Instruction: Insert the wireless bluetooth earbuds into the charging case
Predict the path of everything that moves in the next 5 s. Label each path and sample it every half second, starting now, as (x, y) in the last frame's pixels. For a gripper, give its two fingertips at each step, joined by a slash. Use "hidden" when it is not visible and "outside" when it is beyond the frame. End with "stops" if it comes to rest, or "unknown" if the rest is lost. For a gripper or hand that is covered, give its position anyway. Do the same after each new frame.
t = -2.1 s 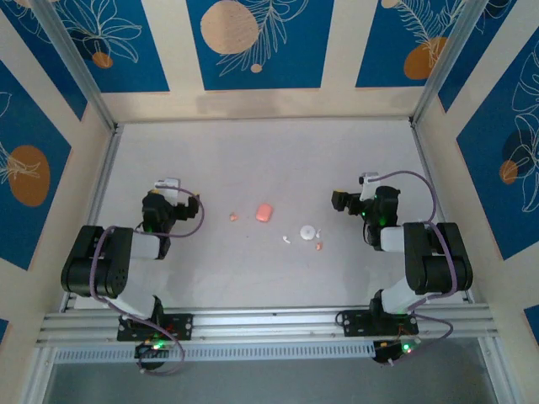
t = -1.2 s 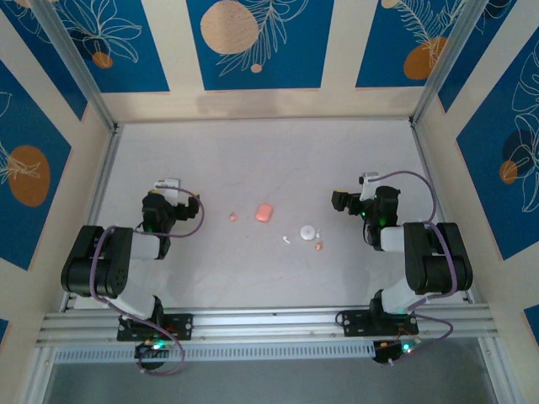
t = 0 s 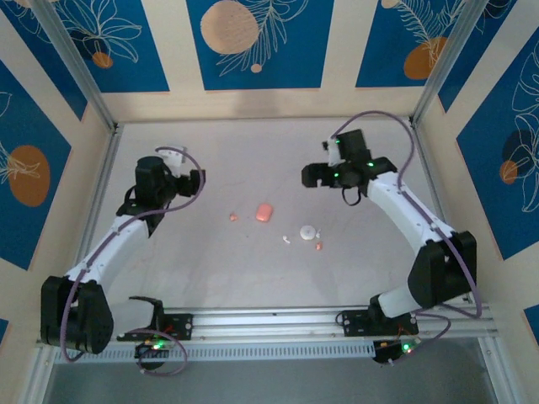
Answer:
white round charging case: (307, 232) (307, 232) (307, 232) (307, 232) (307, 232) (293, 226) (276, 217) (258, 209) (254, 208) (260, 208) (268, 210)
robot's left gripper: (178, 166)/(201, 170) (190, 195)/(211, 199) (189, 201)/(210, 205) (189, 204)/(210, 207) (190, 205)/(211, 208) (207, 203)/(223, 209) (243, 210)/(254, 223) (256, 208)/(265, 222) (257, 202)/(265, 212) (261, 203)/(265, 208) (266, 213)/(269, 219)
robot's right gripper: (307, 177)/(334, 176) (299, 225)/(320, 225) (301, 234)/(320, 232) (298, 233)/(315, 232) (300, 234)/(314, 233) (290, 219)/(303, 218) (269, 203)/(278, 205) (257, 201)/(265, 201) (256, 204)/(263, 204) (257, 203)/(268, 203) (279, 213)/(285, 197)

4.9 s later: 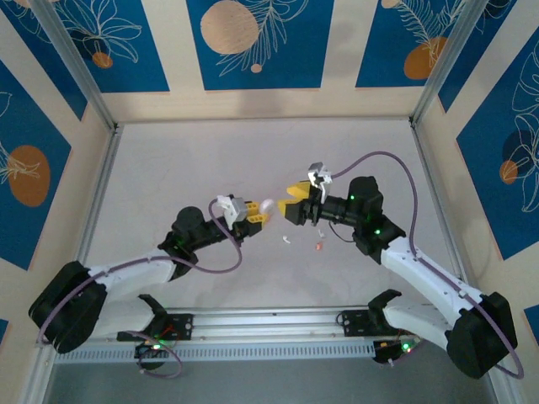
white round charging case: (267, 207) (269, 220) (270, 226) (270, 226) (269, 226) (268, 231) (265, 232) (262, 233) (264, 231) (264, 229) (257, 230)
robot's left gripper: (265, 209)/(268, 215) (269, 225)/(270, 231) (269, 228)/(269, 234) (268, 228)/(269, 234) (266, 222)/(268, 240) (260, 228)/(263, 246) (261, 230)/(263, 246) (262, 235)/(263, 243) (262, 233)/(263, 240) (262, 232)/(263, 239) (255, 234)/(257, 239)
robot's right gripper: (278, 203)/(287, 190) (281, 231)/(281, 210) (277, 228)/(273, 212) (276, 234)/(272, 221) (273, 226)/(272, 221) (271, 232)/(271, 227) (267, 236)/(266, 231) (264, 238)/(263, 233) (267, 236)/(265, 222) (274, 217)/(275, 203) (285, 211)/(292, 204)

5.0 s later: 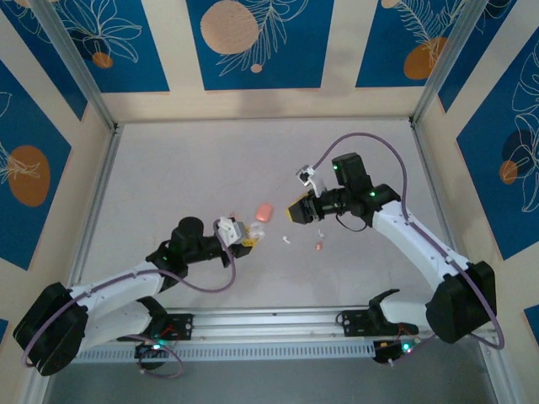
white round charging case: (256, 231) (250, 232) (249, 233) (248, 232) (248, 232) (250, 231) (256, 226) (261, 222) (264, 218) (262, 216) (261, 213)
white earbud: (286, 240) (286, 240) (286, 240) (286, 240) (287, 240) (288, 240) hidden hidden (269, 211) (267, 212) (264, 212)
robot's left gripper: (255, 235)/(257, 240) (249, 237)/(252, 242) (248, 237)/(250, 242) (246, 236)/(249, 241) (246, 236)/(248, 241) (248, 238)/(251, 242) (255, 231)/(257, 235) (261, 226)/(264, 229) (264, 222)/(266, 226) (263, 219)/(266, 223) (262, 217)/(265, 221)
robot's right gripper: (286, 213)/(292, 206) (291, 226)/(301, 224) (282, 240)/(292, 236) (282, 239)/(291, 234) (285, 239)/(290, 236) (284, 236)/(289, 235) (280, 221)/(284, 220) (277, 210)/(280, 209) (271, 205)/(274, 204) (266, 208)/(268, 207) (264, 208)/(266, 207)

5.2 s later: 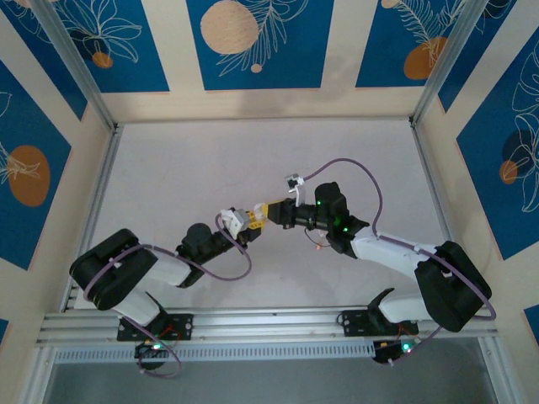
white round charging case: (260, 212) (260, 211) (259, 211) (259, 211) (261, 212) (264, 216) (266, 220) stops
white earbud: (263, 212) (262, 213) (261, 213) (261, 213) (263, 214) (267, 218) (269, 221) stops
robot's left gripper: (262, 216)/(264, 219) (262, 215)/(264, 219) (261, 216)/(264, 219) (261, 216)/(264, 219) (262, 215)/(265, 219) (264, 221)/(267, 225) (266, 224)/(268, 228) stops
robot's right gripper: (263, 208)/(265, 207) (262, 211)/(264, 209) (261, 211)/(265, 209) (260, 212)/(267, 208) (266, 214)/(273, 209) (278, 217)/(284, 216) (276, 223)/(280, 223) (273, 223)/(277, 223) stops

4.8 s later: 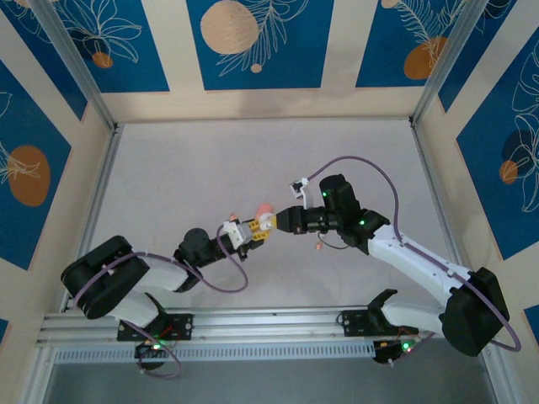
white round charging case: (267, 221) (266, 221) (267, 222) (267, 223) (266, 222) (263, 225) (260, 224) stops
white earbud: (269, 223) (269, 223) (269, 224) (269, 225) (268, 225) (264, 227) (262, 226) stops
white earbud: (321, 234) (321, 234) (321, 234) (321, 234) (321, 234) (321, 234) (321, 234) (321, 234) (319, 235) (305, 232) (304, 231)
robot's left gripper: (267, 225)/(269, 230) (267, 225)/(269, 229) (268, 226)/(270, 231) (268, 227)/(270, 231) (266, 226)/(268, 230) (262, 229)/(264, 233) (260, 228)/(262, 232) (259, 229)/(261, 233) stops
robot's right gripper: (271, 222)/(273, 222) (270, 221)/(272, 221) (269, 221)/(272, 221) (267, 223)/(270, 223) (279, 217)/(284, 216) (313, 226)/(322, 226) (314, 230)/(324, 230) (317, 234)/(326, 234) (312, 235)/(321, 235) (296, 226)/(306, 225) (295, 223)/(305, 222)

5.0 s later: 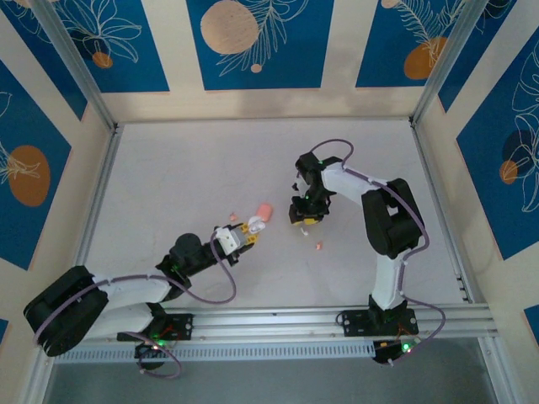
robot's right gripper: (295, 223)/(305, 223) (292, 229)/(301, 228) (290, 236)/(298, 235) (292, 227)/(303, 225) (292, 229)/(302, 228) (290, 236)/(298, 235) (294, 239)/(306, 237) (303, 236)/(315, 237) (300, 237)/(312, 239) (299, 234)/(311, 234) (303, 237)/(312, 237)

